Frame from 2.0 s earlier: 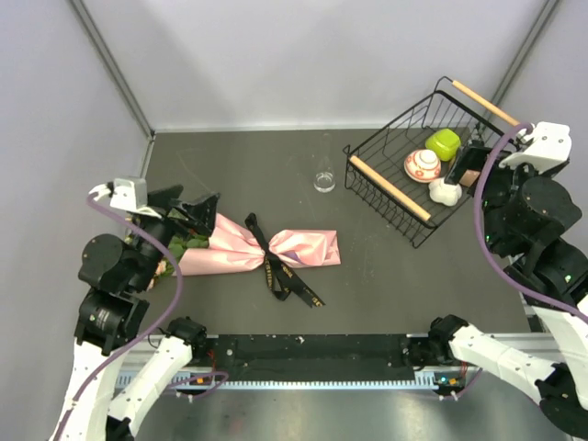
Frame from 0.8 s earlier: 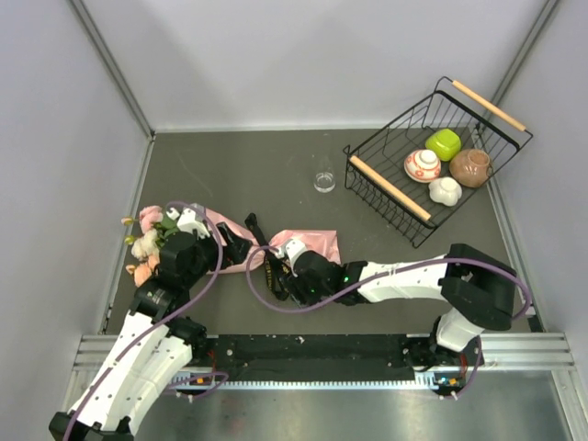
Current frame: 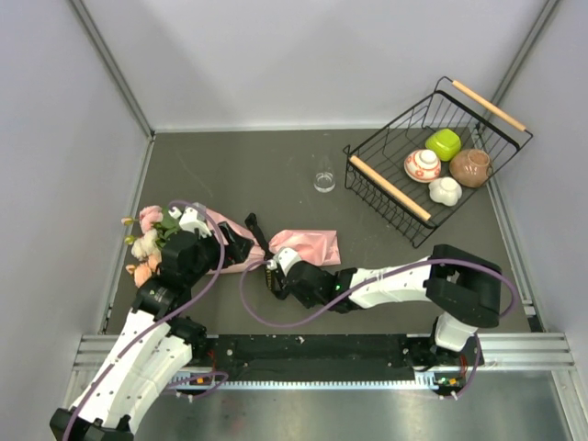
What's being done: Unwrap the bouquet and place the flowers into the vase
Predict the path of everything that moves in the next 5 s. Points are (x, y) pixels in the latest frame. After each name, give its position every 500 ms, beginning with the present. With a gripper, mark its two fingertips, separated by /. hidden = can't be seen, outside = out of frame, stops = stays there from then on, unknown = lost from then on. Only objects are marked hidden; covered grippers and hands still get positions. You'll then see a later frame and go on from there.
robot's left gripper: (229, 246)/(252, 241) (232, 248)/(255, 242) (238, 249)/(260, 244) (266, 261)/(280, 257) (274, 277)/(281, 260) (278, 276)/(281, 254) (285, 261)/(285, 261) (279, 247)/(279, 247) (277, 252)/(277, 252) (276, 252)/(276, 252) (274, 239)/(274, 239)
robot's right gripper: (298, 291)/(299, 289) (300, 273)/(300, 273) (302, 273)/(302, 273) (293, 266)/(293, 266) (290, 265)/(290, 265) (283, 268)/(283, 268) (284, 276)/(290, 269) (310, 290)/(325, 277) (308, 294)/(321, 282) (306, 292)/(307, 292) (308, 282)/(308, 282)

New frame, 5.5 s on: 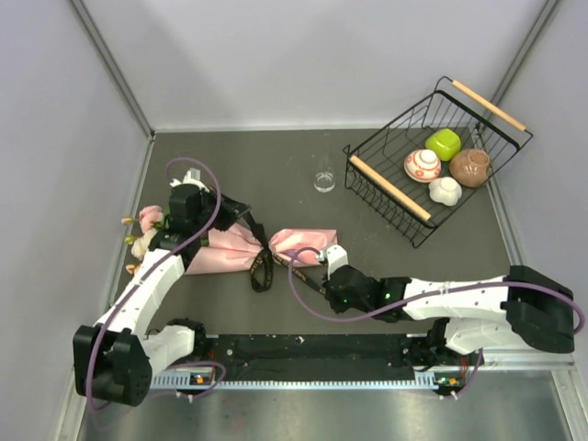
black ribbon with gold lettering: (271, 259) (267, 246) (268, 237) (267, 235) (261, 233) (264, 235) (272, 238) (274, 239) (274, 244) (275, 247) (280, 248)
robot's left gripper: (248, 206)/(248, 206) (231, 188)/(231, 188) (212, 180)/(212, 180) (190, 160)/(190, 160) (151, 125)/(151, 125) (152, 119)/(152, 119) (184, 123)/(184, 123) (220, 117)/(220, 117) (217, 127)/(231, 116) (236, 159)/(262, 150) (248, 232)/(255, 230)
robot's right gripper: (325, 295)/(325, 295) (338, 295)/(338, 295) (358, 289)/(358, 289) (376, 284)/(376, 284) (386, 277)/(386, 277) (396, 272)/(396, 272) (424, 255)/(424, 255) (382, 271)/(382, 271) (370, 273)/(370, 273) (350, 288)/(375, 279) (286, 249)/(296, 245)

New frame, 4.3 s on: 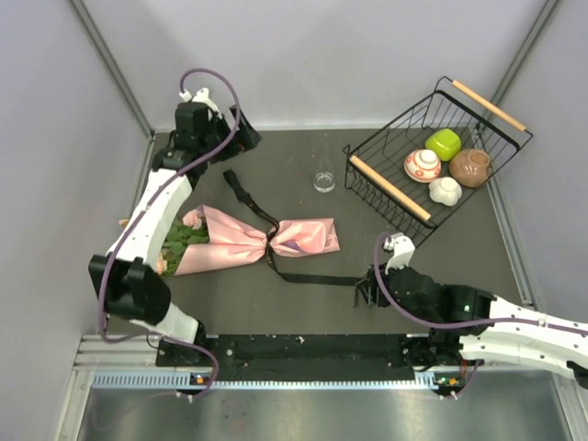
black ribbon with gold lettering: (274, 247) (279, 248) (284, 249) stops
robot's left gripper: (232, 148)/(258, 137) (253, 213)/(264, 210) (246, 239)/(248, 238) (243, 246)/(245, 245) (243, 250)/(244, 250) (243, 253)/(244, 253) (243, 254)/(245, 253) (252, 247)/(259, 244) (253, 258)/(259, 255) stops
robot's right gripper: (357, 284)/(372, 278) (320, 270)/(339, 261) (262, 244)/(269, 240) (268, 245)/(273, 243) (267, 246)/(271, 244) (271, 246)/(271, 246) (278, 249)/(278, 249) (277, 251)/(279, 250) (271, 240)/(274, 239) (274, 244)/(276, 243) (273, 248)/(275, 247)

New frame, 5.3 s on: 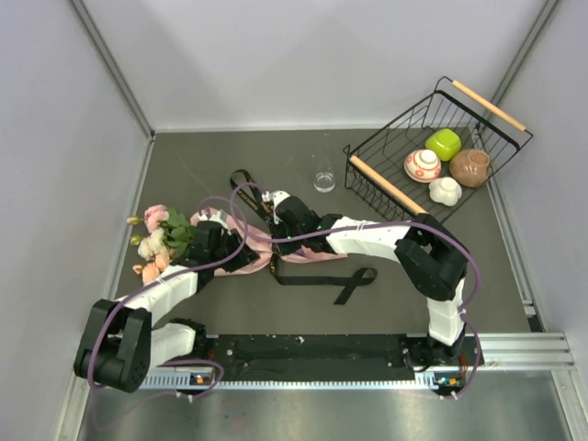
black ribbon with gold lettering: (286, 250) (286, 250) (286, 250) (287, 250) (288, 249) (285, 244) (282, 240) (298, 230) (348, 208) (415, 195) (434, 227)
robot's left gripper: (252, 258)/(258, 256) (253, 253)/(261, 249) (258, 242)/(260, 240) (250, 247)/(250, 246) stops
robot's right gripper: (273, 249)/(275, 248) (274, 249)/(274, 249) (275, 250)/(275, 250) (280, 247)/(280, 247) (283, 250)/(283, 250) (280, 245)/(280, 245) (290, 224)/(290, 224) (311, 188)/(311, 188) (387, 145)/(387, 145) (496, 138)/(496, 138) outside

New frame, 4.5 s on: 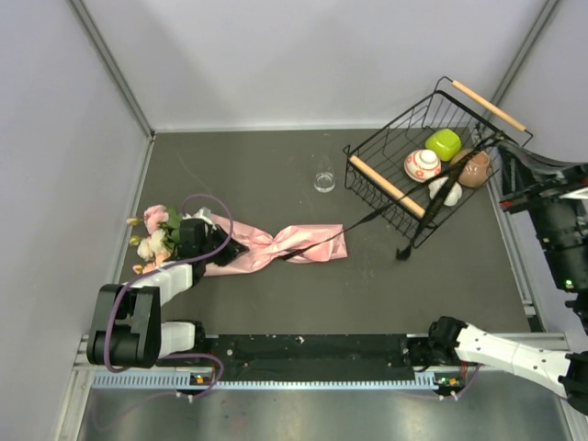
black ribbon with gold lettering: (421, 195) (436, 230) (450, 265) (450, 281) (443, 288) (436, 295) stops
robot's left gripper: (246, 248)/(247, 248) (246, 248)/(247, 248) (246, 249)/(247, 248) (246, 249)/(247, 248) (246, 248)/(247, 248) (242, 236)/(246, 233) (235, 240)/(249, 232) (238, 251)/(251, 244) (240, 256)/(253, 248) (236, 268)/(252, 257) (239, 269)/(255, 257)
robot's right gripper: (501, 139)/(501, 139) outside (494, 192)/(494, 192) (501, 234)/(501, 234) (475, 238)/(495, 246) (413, 234)/(443, 233) (310, 271)/(332, 254) (285, 282)/(299, 261) (282, 273)/(288, 262) (281, 274)/(290, 257) (285, 249)/(285, 249)

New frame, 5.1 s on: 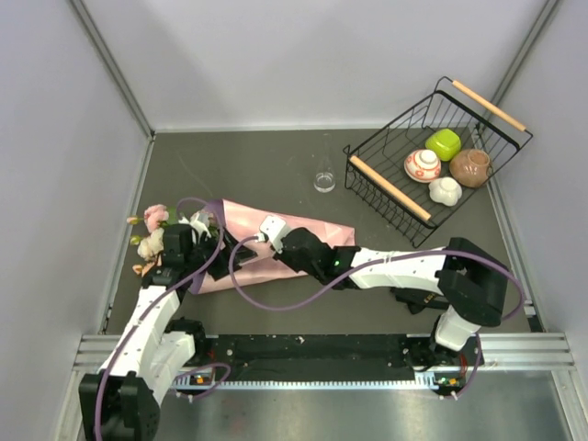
pink and purple wrapping paper: (262, 246) (260, 240) (262, 236) (261, 238) (260, 239) (258, 241) (254, 241) (247, 238) (245, 235) (247, 229) (252, 218)
robot's left gripper: (241, 265)/(255, 253) (255, 224)/(255, 224) (260, 212)/(260, 212) (258, 206)/(258, 206) (244, 219)/(244, 219) (237, 238)/(237, 238) (229, 244)/(229, 244) (218, 235)/(218, 235) (212, 208)/(212, 208) (217, 187)/(217, 187) (213, 185)/(219, 169)
robot's right gripper: (284, 248)/(285, 248) (297, 244)/(319, 227) (332, 225)/(359, 215) (327, 227)/(354, 217) (318, 237)/(344, 226) (299, 257)/(320, 246) (286, 257)/(306, 248) (269, 234)/(290, 224) (296, 222)/(321, 210) (321, 225)/(349, 213) (327, 229)/(355, 217)

